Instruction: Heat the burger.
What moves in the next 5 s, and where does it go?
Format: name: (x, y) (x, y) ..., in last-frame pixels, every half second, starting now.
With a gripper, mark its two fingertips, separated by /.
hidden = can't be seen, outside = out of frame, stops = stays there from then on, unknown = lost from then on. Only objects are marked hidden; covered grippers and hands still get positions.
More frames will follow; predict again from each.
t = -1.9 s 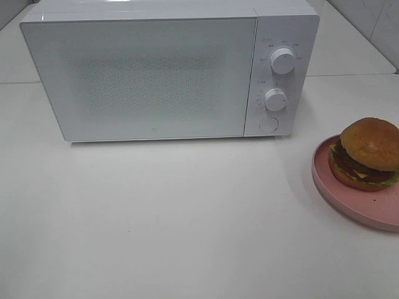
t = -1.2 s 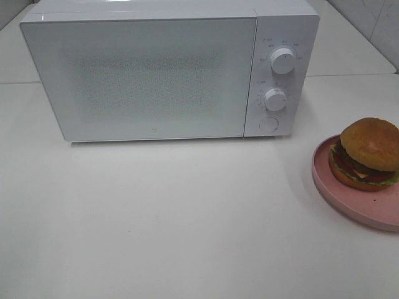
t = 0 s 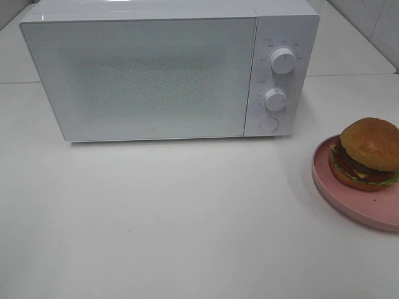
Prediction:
right gripper: outside outside outside (330, 118)/(330, 109) (301, 123)/(302, 116) (273, 128)/(274, 124) (265, 135)/(265, 131) (267, 140)/(267, 136) (267, 131)/(267, 127) (264, 125)/(264, 121) (261, 127)/(261, 122)

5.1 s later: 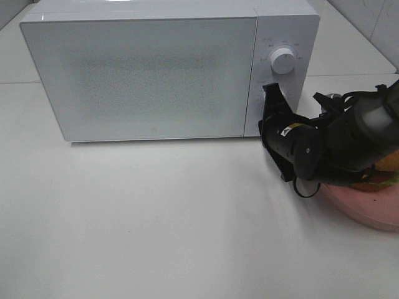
white microwave door: (146, 79) (146, 79) (146, 79) (146, 79) (145, 82) (124, 120) (90, 146) (82, 151) stops
right gripper: (260, 127)/(261, 123) (263, 126)/(263, 122) (263, 127)/(263, 123) (263, 128)/(263, 123) (263, 127)/(264, 123) (263, 127)/(264, 123) (266, 124)/(266, 121) (242, 120)/(243, 114) (226, 157)/(234, 141) (243, 165)/(256, 152) (263, 179)/(284, 166)

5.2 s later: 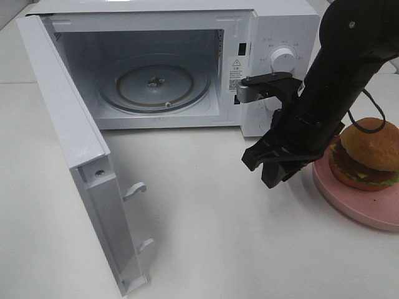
pink plate: (374, 183) (374, 183) (374, 183) (373, 183) (368, 179) (364, 179) (363, 181) (354, 183) (309, 183) (261, 186) (229, 185)
burger: (367, 154) (367, 154) (367, 154) (365, 154) (360, 151) (357, 151) (358, 153) (347, 154) (292, 158) (239, 174) (207, 180)
right gripper: (269, 186)/(293, 171) (284, 199)/(325, 177) (299, 208)/(337, 182) (305, 217)/(336, 192) (319, 209)/(332, 195) (329, 211)/(334, 201) (335, 218)/(340, 209) (339, 228)/(343, 219) (327, 234)/(330, 225) (306, 229)/(308, 220) (282, 227)/(283, 218)

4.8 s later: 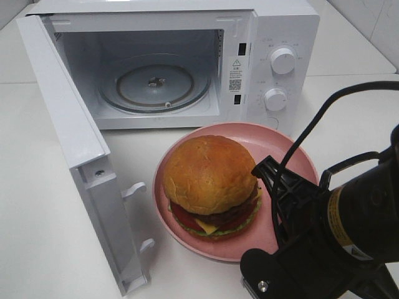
pink plate: (236, 191) (220, 176) (204, 159) (187, 138) (169, 117) (155, 97) (159, 88) (167, 88) stops
burger: (212, 186) (199, 171) (185, 154) (169, 132) (153, 110) (139, 88) (143, 76) (152, 75) stops
right gripper: (289, 235)/(291, 226) (271, 216)/(272, 207) (251, 196)/(253, 187) (230, 174)/(231, 165) (208, 152)/(209, 143) (187, 132)/(188, 123) (175, 123)/(176, 114) (171, 120)/(179, 115) (160, 116)/(185, 120) (161, 130)/(176, 122) (165, 130)/(202, 108)

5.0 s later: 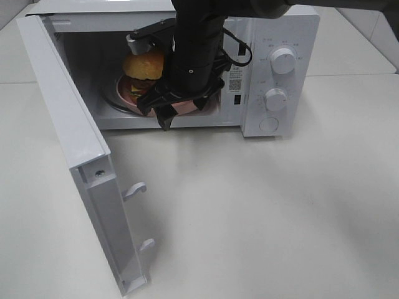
right gripper: (165, 130)/(202, 108) (177, 152)/(217, 133) (203, 135)/(246, 121) (304, 106)/(353, 102) (376, 108)/(394, 107) outside outside outside outside outside outside

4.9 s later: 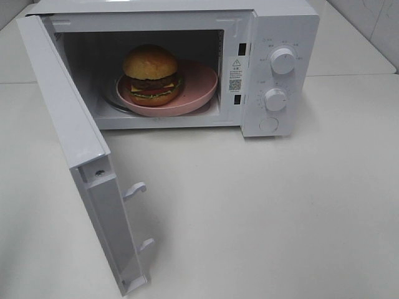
white microwave door: (81, 151) (81, 151) (81, 151) (108, 123) (136, 94) (146, 81) stops
left gripper: outside outside (21, 163)/(15, 146) (85, 134)/(70, 115) (149, 106)/(125, 84) (193, 91)/(168, 65) (223, 85)/(202, 55) (224, 99)/(207, 62) (179, 113)/(166, 75) (97, 105)/(83, 80) (15, 98)/(0, 84)

